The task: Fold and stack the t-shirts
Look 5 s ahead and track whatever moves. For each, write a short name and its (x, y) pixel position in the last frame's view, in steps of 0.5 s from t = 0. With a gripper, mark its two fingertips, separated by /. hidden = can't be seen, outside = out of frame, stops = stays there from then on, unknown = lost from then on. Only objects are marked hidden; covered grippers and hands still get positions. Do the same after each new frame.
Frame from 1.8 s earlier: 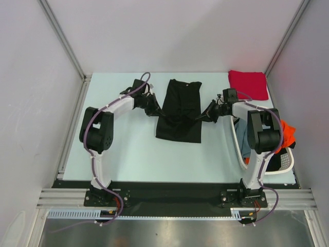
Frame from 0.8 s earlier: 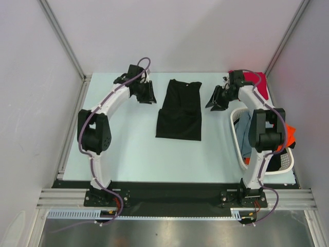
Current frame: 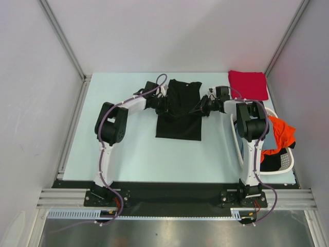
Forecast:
robot's left gripper: (172, 116)/(175, 115) (166, 115)/(169, 115) (162, 132)/(165, 131) (164, 135)/(167, 135) (166, 136)/(168, 135) (155, 138)/(159, 137) (149, 150)/(153, 145) (153, 142)/(155, 137) (156, 140)/(157, 135) (157, 137)/(157, 137) (157, 137)/(157, 137)
robot's right gripper: (190, 112)/(190, 113) (194, 109)/(195, 110) (190, 139)/(191, 140) (191, 138)/(192, 139) (178, 139)/(179, 139) (199, 137)/(202, 139) (201, 138)/(205, 143) (201, 136)/(204, 142) (200, 138)/(204, 144) (198, 138)/(202, 144) (201, 137)/(204, 142)

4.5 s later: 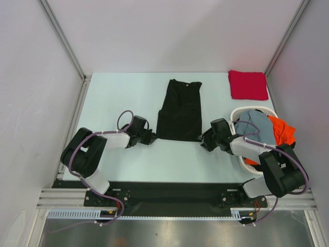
black t-shirt: (181, 112) (181, 112) (181, 112) (181, 112) (181, 112) (181, 120) (180, 131) (180, 131) (181, 123) (181, 118) (182, 117)
robot's left gripper: (157, 137)/(157, 137) (157, 137)/(157, 137) (157, 137)/(157, 137) (157, 137)/(157, 137) (157, 137)/(157, 137) (154, 145)/(154, 145) (153, 162)/(153, 162) (154, 150)/(154, 150) (160, 109)/(160, 109) (164, 101)/(164, 101) (165, 99)/(166, 98)
robot's right gripper: (198, 138)/(202, 144) (201, 137)/(203, 142) (201, 135)/(202, 139) (200, 137)/(202, 140) (201, 139)/(201, 139) (202, 147)/(202, 147) (202, 159)/(202, 159) (204, 160)/(204, 160) (202, 118)/(202, 118) (203, 106)/(203, 106) (204, 103)/(204, 103)

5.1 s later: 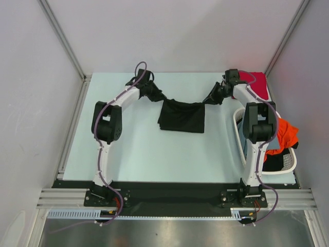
robot's left gripper: (165, 98)/(165, 97) (159, 94)/(161, 92) (176, 104)/(177, 103) (170, 102)/(171, 101) (168, 95)/(170, 94) (168, 120)/(173, 120) (162, 134)/(169, 128) (181, 137)/(185, 127) (185, 135)/(187, 126) (189, 133)/(191, 125) (191, 129)/(192, 124)
robot's right gripper: (204, 102)/(205, 103) (207, 98)/(211, 102) (192, 104)/(193, 106) (199, 97)/(200, 100) (205, 93)/(208, 95) (199, 105)/(208, 107) (212, 104)/(227, 109) (211, 105)/(227, 110) (213, 102)/(228, 108) (211, 97)/(226, 103) (210, 99)/(224, 106)

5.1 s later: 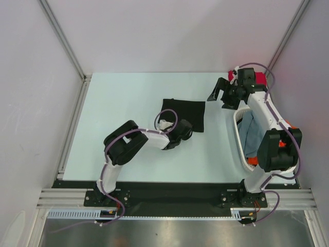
black t-shirt: (182, 115) (182, 112) (181, 111) (181, 110) (181, 109) (182, 109) (182, 109) (183, 111) (195, 106) (216, 95) (231, 87)
robot's left gripper: (190, 128)/(191, 125) (188, 121)/(188, 121) (187, 118)/(187, 118) (188, 115)/(188, 115) (187, 114)/(187, 114) (187, 114)/(187, 113) (187, 113)/(187, 112) (184, 130)/(187, 122) (166, 138)/(173, 139) (145, 144)/(153, 145) (143, 145)/(152, 148)
robot's right gripper: (208, 100)/(222, 107) (201, 102)/(211, 109) (196, 105)/(205, 114) (195, 107)/(204, 116) (193, 105)/(200, 116) (193, 105)/(199, 115) (194, 104)/(199, 110) (198, 104)/(198, 104) (211, 101)/(211, 101) (230, 75)/(230, 75) (239, 72)/(239, 72)

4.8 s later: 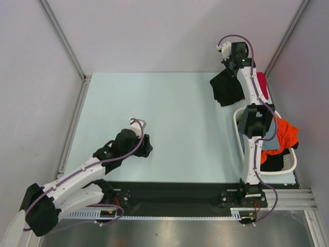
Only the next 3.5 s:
black t-shirt: (228, 88) (235, 86) (237, 84) (243, 82) (244, 83) (246, 85) stops
robot's left gripper: (143, 145)/(152, 147) (142, 145)/(152, 148) (143, 145)/(152, 148) (143, 145)/(153, 149) (143, 146)/(153, 149) (145, 144)/(155, 148) (143, 139)/(154, 141) (140, 152)/(151, 149)
robot's right gripper: (235, 71)/(235, 71) (243, 68)/(243, 68) (246, 66)/(246, 66) (254, 65)/(254, 65) (253, 67)/(253, 67) (253, 71)/(267, 63) (232, 64)/(248, 58) (184, 109)/(197, 108)

